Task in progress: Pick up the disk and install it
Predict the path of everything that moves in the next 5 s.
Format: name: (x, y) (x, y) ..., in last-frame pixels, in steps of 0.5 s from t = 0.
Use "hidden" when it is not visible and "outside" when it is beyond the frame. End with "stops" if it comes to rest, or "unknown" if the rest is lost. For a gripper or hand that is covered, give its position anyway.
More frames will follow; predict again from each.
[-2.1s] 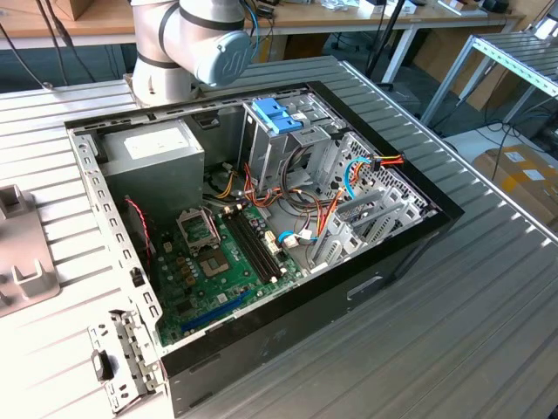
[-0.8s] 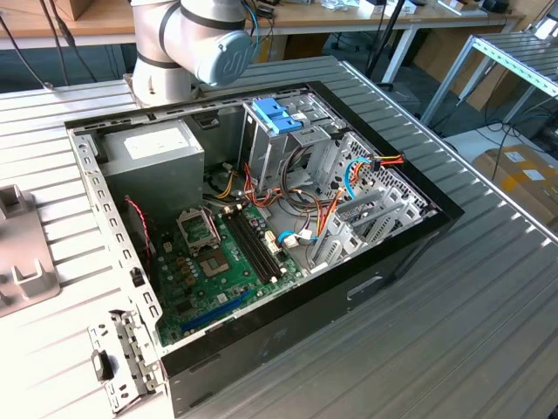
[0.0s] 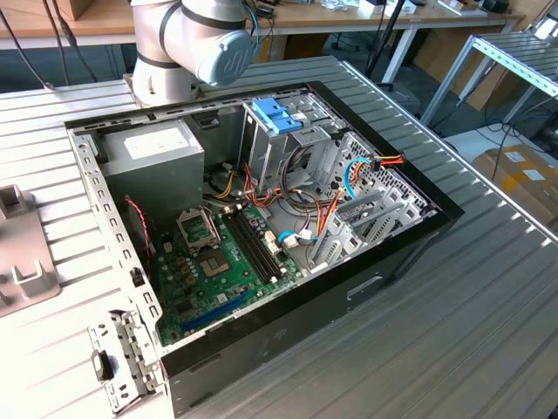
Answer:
silver hard disk drive: hidden hidden hidden hidden hidden (1, 94) (2, 89) (4, 84) (6, 78) (8, 71) (15, 58)

